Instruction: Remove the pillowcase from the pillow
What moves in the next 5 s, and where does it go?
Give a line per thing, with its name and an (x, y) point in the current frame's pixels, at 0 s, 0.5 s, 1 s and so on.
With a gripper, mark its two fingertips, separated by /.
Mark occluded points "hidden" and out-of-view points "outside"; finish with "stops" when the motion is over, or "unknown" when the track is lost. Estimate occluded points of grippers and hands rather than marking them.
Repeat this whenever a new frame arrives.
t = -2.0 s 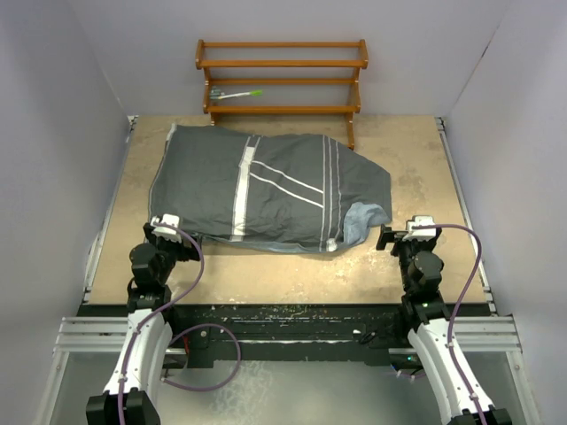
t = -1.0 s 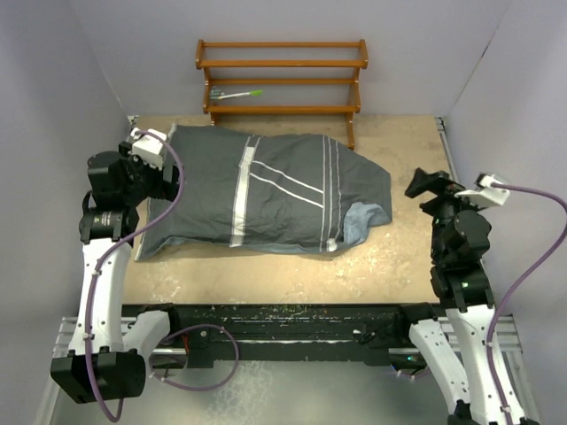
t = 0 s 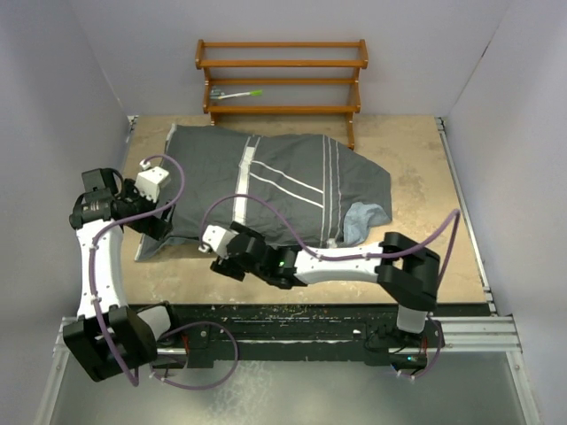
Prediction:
grey and blue striped pillowcase: (259, 189) (259, 189) (263, 185) (271, 180) (260, 190) (251, 198) (245, 204) (246, 205) (238, 205) (237, 192) (247, 186)
robot's left gripper: (147, 212)/(173, 228) (138, 218)/(165, 230) (140, 218)/(166, 233) (167, 211)/(189, 236) (173, 209)/(173, 209) (147, 121)/(147, 121) (155, 132)/(155, 132) (155, 129)/(155, 129) (154, 124)/(154, 124) (130, 129)/(169, 157) (144, 158)/(180, 188)
robot's right gripper: (229, 260)/(241, 235) (222, 251)/(225, 241) (222, 210)/(222, 210) (220, 189)/(220, 189) (222, 170)/(222, 170) (250, 157)/(275, 135) (199, 232)/(217, 198) (205, 203)/(226, 172) (222, 223)/(231, 203) (243, 170)/(245, 169) (237, 159)/(239, 158)

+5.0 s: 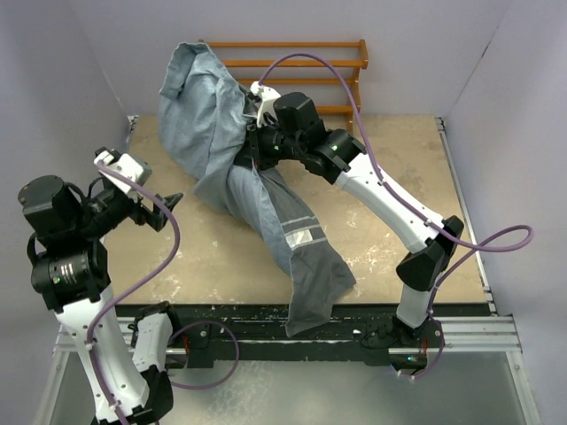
grey and blue striped pillowcase: (248, 186) (241, 198) (238, 201) (241, 204) (241, 209) (243, 216) (241, 202) (232, 199) (236, 197) (238, 196) (239, 191)
cream pillow with yellow band: hidden hidden hidden (216, 189) (214, 192) (216, 193) (213, 182) (221, 196) (221, 195) (224, 193) (229, 186)
robot's left gripper: (149, 162)/(182, 191) (156, 153)/(184, 175) (173, 161)/(175, 163) (141, 146)/(141, 146) (127, 119)/(127, 119) (141, 105)/(141, 105) (152, 125)/(152, 125) (167, 139)/(167, 139) (171, 141)/(171, 141) (174, 148)/(174, 148) (176, 148)/(176, 148)
robot's right gripper: (236, 160)/(238, 160) (222, 180)/(224, 180) (217, 188)/(218, 188) (224, 193)/(225, 192) (227, 218)/(227, 216) (255, 195)/(255, 193) (229, 201)/(233, 182) (249, 201)/(271, 157) (208, 275)/(217, 229) (190, 231)/(207, 193) (199, 214)/(217, 178)

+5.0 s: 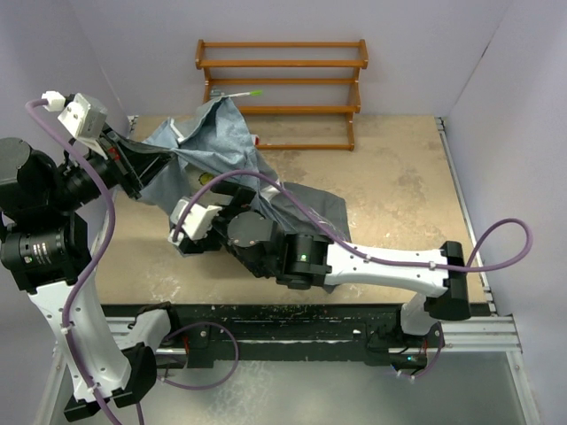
grey and blue striped pillowcase: (239, 191) (239, 194) (237, 190) (233, 186) (231, 182) (226, 185) (227, 191) (227, 199) (248, 228) (240, 237) (245, 247)
cream pillow with yellow band: (229, 186) (229, 189) (230, 187) (230, 184) (232, 175) (231, 177) (232, 186) (230, 199) (221, 217) (221, 218) hidden
robot's left gripper: (176, 149)/(176, 149) (177, 148)/(177, 148) (175, 152)/(175, 152) (178, 151)/(178, 151) (182, 157)/(182, 157) (183, 160)/(183, 160) (181, 161)/(181, 161) (166, 145)/(166, 145) (169, 133)/(169, 133) (141, 116)/(141, 116) (162, 128)/(186, 145)
robot's right gripper: (199, 214)/(219, 178) (201, 201)/(205, 189) (228, 205)/(228, 205) (218, 213)/(232, 185) (215, 186)/(237, 156) (214, 171)/(238, 144) (228, 174)/(228, 174) (230, 198)/(230, 198) (187, 240)/(187, 240) (228, 263)/(228, 263) (245, 226)/(245, 226)

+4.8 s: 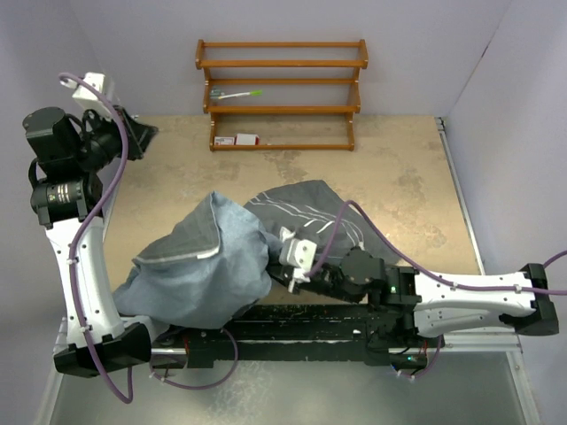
grey and blue striped pillowcase: (248, 259) (240, 225) (242, 202) (246, 192) (245, 185) (249, 187) (250, 189) (249, 197) (261, 210) (273, 220) (277, 209)
cream pillow with yellow band: hidden hidden (235, 203) (235, 192) (234, 184) (235, 185) (235, 187) (237, 195) (248, 204) (259, 208) (260, 189)
robot's left gripper: (153, 126)/(156, 127) (174, 148)/(196, 191) (172, 158)/(196, 185) (171, 172)/(196, 203) (183, 164)/(205, 196) (188, 162)/(201, 177) (192, 165)/(192, 165) (195, 163)/(195, 163) (187, 161)/(187, 161) (201, 177)/(201, 177) (198, 185)/(216, 212)
robot's right gripper: (253, 261)/(253, 261) (240, 201)/(240, 201) (209, 196)/(209, 196) (212, 192)/(212, 192) (205, 181)/(205, 181) (210, 181)/(210, 181) (213, 181)/(213, 181) (214, 191)/(214, 191) (239, 213)/(239, 213) (276, 207)/(276, 207) (263, 156)/(263, 156)

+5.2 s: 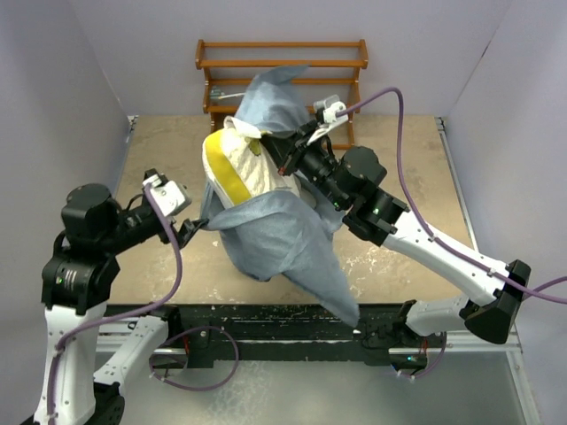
grey and blue striped pillowcase: (278, 204) (248, 195) (243, 189) (262, 183) (287, 186) (300, 197) (296, 207) (291, 211) (300, 212) (310, 210) (316, 206)
cream pillow with yellow band: (260, 180) (232, 151) (230, 147) (252, 134) (273, 131) (281, 137) (276, 151) (275, 156) (273, 146) (280, 133) (276, 134)
robot's left gripper: (189, 188)/(209, 218) (194, 178)/(217, 213) (184, 190)/(210, 221) (197, 208)/(218, 236) (182, 204)/(205, 226) (169, 158)/(200, 185) (150, 147)/(178, 175) (168, 178)/(168, 178) (146, 184)/(146, 184) (158, 198)/(158, 198) (136, 155)/(165, 178)
robot's right gripper: (262, 131)/(262, 131) (255, 100)/(255, 100) (240, 103)/(240, 103) (273, 92)/(273, 92) (311, 86)/(311, 86) (299, 98)/(299, 98) (290, 112)/(290, 112) (289, 116)/(289, 116) (318, 101)/(318, 101) (327, 95)/(327, 95) (336, 73)/(336, 73)

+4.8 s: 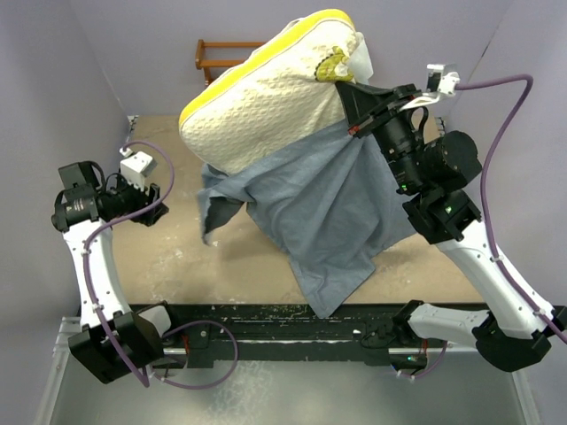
grey and blue striped pillowcase: (319, 206) (310, 206) (303, 214) (307, 220) (303, 222) (290, 211) (283, 205) (282, 205) (275, 203) (270, 201) (267, 180)
cream pillow with yellow band: (289, 122) (251, 156) (233, 187) (235, 207) (236, 207) (230, 194) (225, 189) (224, 191) (218, 188) (216, 187) (200, 166)
robot's left gripper: (151, 198)/(169, 208) (147, 127)/(179, 172) (182, 137)/(200, 155) (175, 148)/(198, 167) (212, 175)/(213, 175) (197, 149)/(198, 150) (193, 149)/(195, 150) (189, 153)/(191, 155) (185, 150)/(186, 152) (183, 146)/(185, 148) (167, 134)/(169, 136)
robot's right gripper: (342, 78)/(342, 78) (286, 93)/(286, 93) (223, 144)/(223, 144) (230, 157)/(230, 157) (235, 159)/(241, 155) (335, 149)/(357, 151) (353, 228)/(373, 234) (357, 227)/(376, 236) (353, 230)/(376, 247) (340, 223)/(347, 228) (354, 206)/(354, 206)

